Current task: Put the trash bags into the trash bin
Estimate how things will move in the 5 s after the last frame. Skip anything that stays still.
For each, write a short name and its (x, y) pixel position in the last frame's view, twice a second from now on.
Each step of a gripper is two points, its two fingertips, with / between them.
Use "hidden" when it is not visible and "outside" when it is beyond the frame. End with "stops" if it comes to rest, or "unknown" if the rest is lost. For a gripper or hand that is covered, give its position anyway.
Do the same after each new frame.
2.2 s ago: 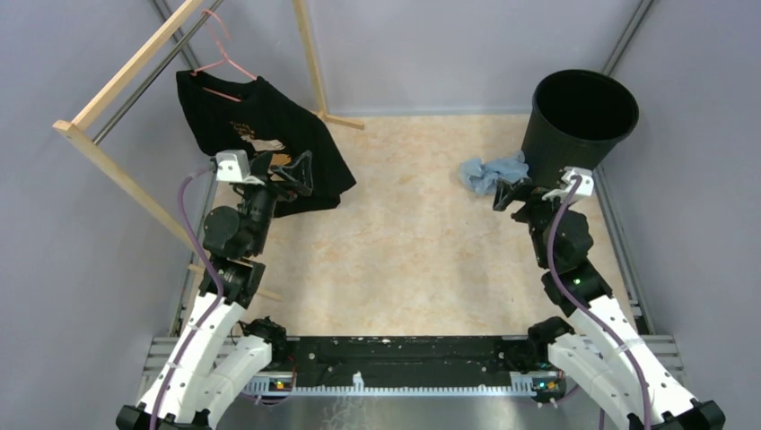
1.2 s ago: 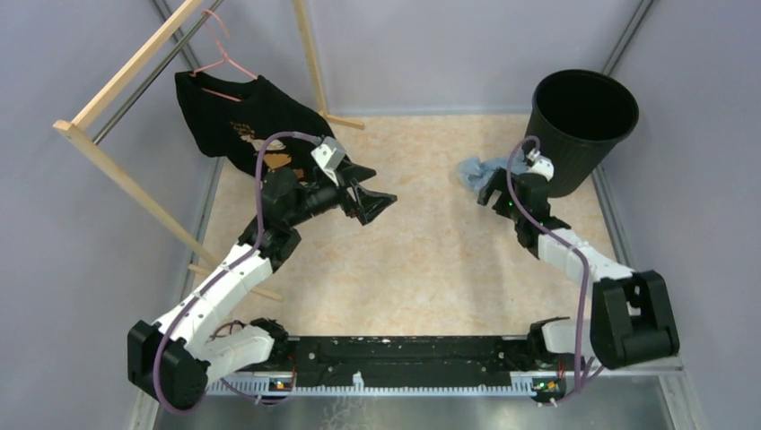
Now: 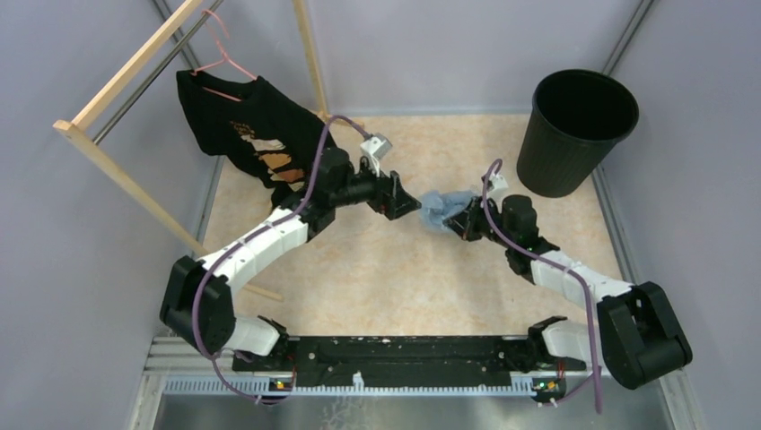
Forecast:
blue plastic trash bag: (446, 210) (439, 229) (438, 208) (430, 200) (417, 207) (417, 213) (419, 222) (422, 227) (429, 233) (432, 243) (431, 247)
robot's left gripper: (403, 190)/(421, 204) (406, 218)/(426, 227) (406, 215)/(406, 215) (382, 193)/(382, 193) (389, 190)/(389, 190) (401, 197)/(401, 197) (412, 205)/(412, 205) (413, 206)/(413, 206) (425, 222)/(425, 222) (431, 238)/(431, 238) (431, 244)/(431, 244)
robot's right gripper: (445, 221)/(445, 221) (437, 242)/(437, 242) (453, 238)/(453, 238) (450, 236)/(451, 236) (454, 231)/(473, 231) (440, 237)/(462, 231) (405, 246)/(417, 237) (407, 244)/(423, 235) (459, 201)/(488, 199) (449, 242)/(451, 242) (452, 220)/(467, 220)

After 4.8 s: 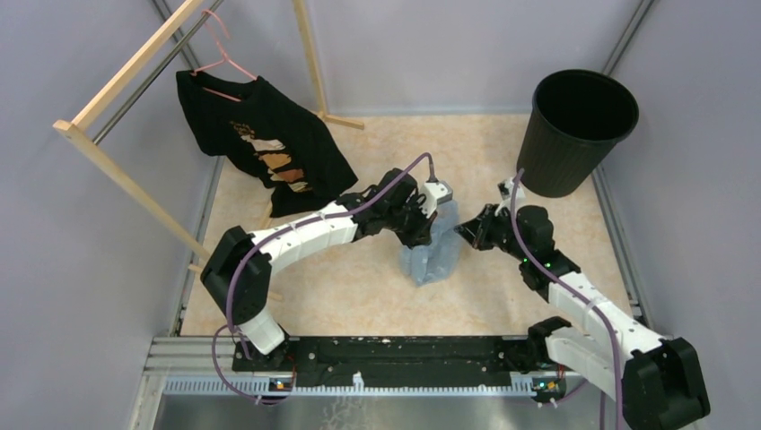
blue plastic trash bag: (432, 245) (430, 251) (414, 245) (424, 249) (428, 251) (434, 260) (436, 258) (442, 255) (450, 254) (459, 254) (457, 246)
robot's left gripper: (430, 242)/(430, 242) (434, 251)/(438, 257) (408, 209)/(431, 235) (399, 202)/(424, 221) (411, 204)/(423, 215) (415, 220)/(429, 227) (418, 218)/(430, 223) (428, 233)/(434, 236) (432, 241)/(443, 252) (428, 244)/(442, 260) (424, 234)/(424, 234)
robot's right gripper: (456, 227)/(457, 226) (435, 220)/(450, 221) (437, 229)/(437, 229) (439, 226)/(439, 226) (444, 231)/(444, 231) (447, 231)/(447, 231) (446, 232)/(447, 232) (455, 224)/(455, 224) (464, 223)/(464, 223) (472, 221)/(472, 221) (478, 215)/(478, 215)

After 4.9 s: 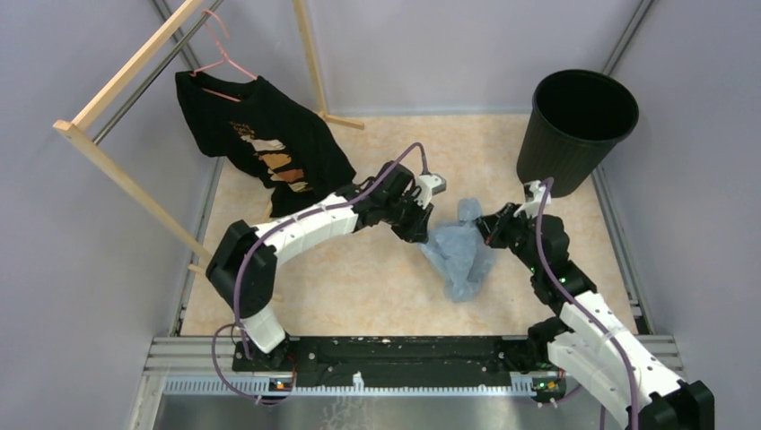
blue plastic trash bag: (460, 252) (445, 220) (441, 216) (430, 217) (426, 219) (416, 226) (419, 229) (447, 212) (445, 235) (445, 246) (449, 246)
robot's left gripper: (426, 239)/(427, 241) (395, 207)/(395, 207) (387, 211)/(387, 211) (390, 204)/(390, 204) (392, 202)/(392, 202) (396, 203)/(396, 203) (404, 202)/(404, 202) (405, 204)/(405, 204) (401, 228)/(401, 228) stops
robot's right gripper: (476, 217)/(476, 217) (481, 204)/(498, 205) (473, 206)/(493, 215) (455, 221)/(461, 225) (471, 206)/(487, 211) (443, 220)/(456, 230) (428, 224)/(430, 227) (485, 181)/(485, 181) (441, 229)/(448, 227) (423, 232)/(440, 228) (476, 209)/(491, 213)

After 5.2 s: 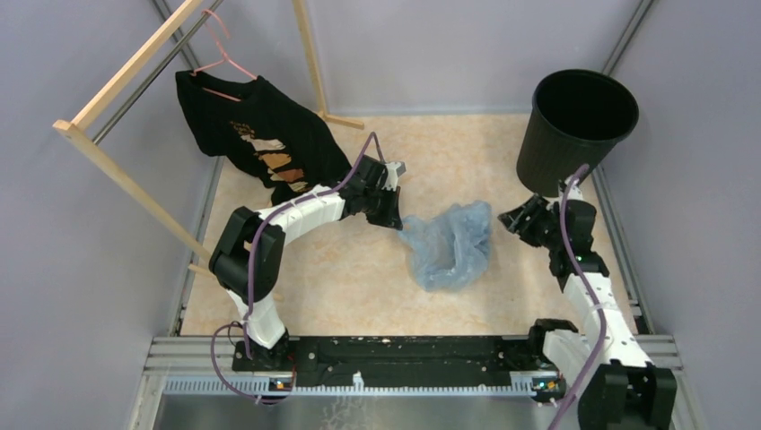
blue plastic trash bag: (451, 246) (451, 246) (450, 246) (450, 247) (452, 249) (454, 249) (457, 242) (455, 234) (465, 149) (463, 107) (447, 125)
robot's left gripper: (402, 228)/(402, 228) (402, 227)/(402, 227) (404, 228)/(404, 228) (404, 228)/(404, 228) (403, 227)/(403, 227) (406, 228)/(406, 228) (405, 225)/(405, 225) (395, 213)/(395, 213) (396, 181)/(396, 181) (366, 141)/(366, 141) (378, 112)/(378, 112)
robot's right gripper: (500, 216)/(512, 223) (485, 230)/(494, 237) (482, 226)/(488, 231) (484, 229)/(486, 230) (485, 231)/(493, 235) (484, 238)/(491, 243) (492, 240)/(494, 240) (493, 224)/(495, 225) (491, 193)/(491, 194) (516, 129)/(517, 129) (515, 92)/(516, 92)

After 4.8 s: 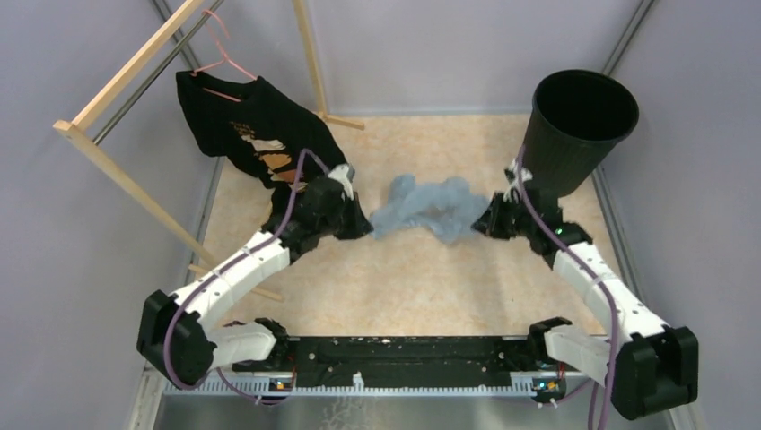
blue plastic trash bag: (430, 208) (454, 76) (414, 205) (408, 148) (396, 180) (377, 229) (392, 274) (419, 282) (401, 276) (399, 261) (403, 261)
robot's left gripper: (372, 227)/(372, 227) (336, 151)/(336, 151) (342, 174)/(342, 174) (335, 266)/(335, 266) (307, 188)/(307, 188) (278, 238)/(278, 238) (403, 194)/(403, 194) (456, 201)/(456, 201) (445, 210)/(445, 210) (433, 195)/(433, 195) (440, 201)/(440, 201)
robot's right gripper: (472, 224)/(473, 224) (518, 135)/(518, 135) (500, 137)/(500, 137) (465, 259)/(465, 259) (525, 170)/(525, 170) (478, 224)/(479, 224) (476, 211)/(477, 211) (472, 209)/(472, 209) (459, 209)/(461, 209) (432, 216)/(441, 212) (422, 212)/(433, 208)

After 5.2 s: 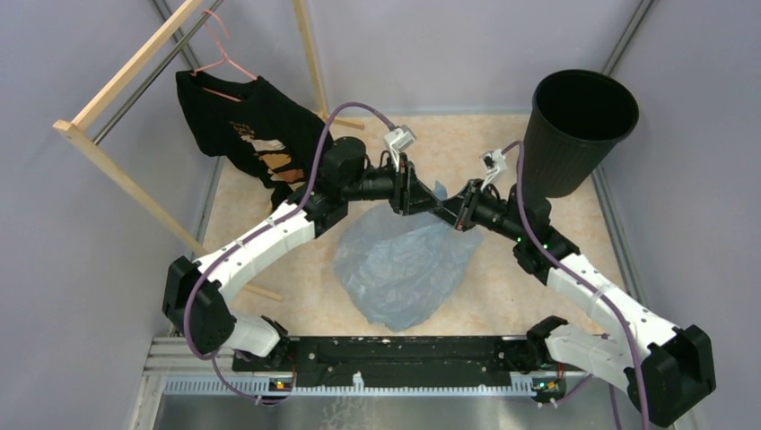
blue plastic trash bag: (404, 261) (424, 241) (428, 230) (422, 233) (420, 238) (429, 241) (418, 228) (405, 224) stops
black trash bin: (575, 129) (575, 129) (575, 129) (575, 129) (575, 129) (575, 129) (575, 129) (575, 129) (575, 129) (576, 137) (572, 151)
robot's left gripper: (438, 198)/(443, 204) (428, 190)/(441, 214) (424, 195)/(440, 221) (422, 193)/(437, 222) (430, 207)/(435, 222) (433, 212)/(433, 212) (414, 194)/(414, 194) (412, 193)/(412, 193) (408, 188)/(408, 188) stops
robot's right gripper: (429, 206)/(430, 206) (444, 185)/(444, 185) (430, 188)/(430, 188) (420, 196)/(421, 196) (416, 201)/(416, 201) (422, 195)/(426, 195) (479, 162)/(511, 163) (529, 115)/(567, 122) (529, 119)/(560, 121) (533, 121)/(544, 121) (503, 135)/(505, 135)

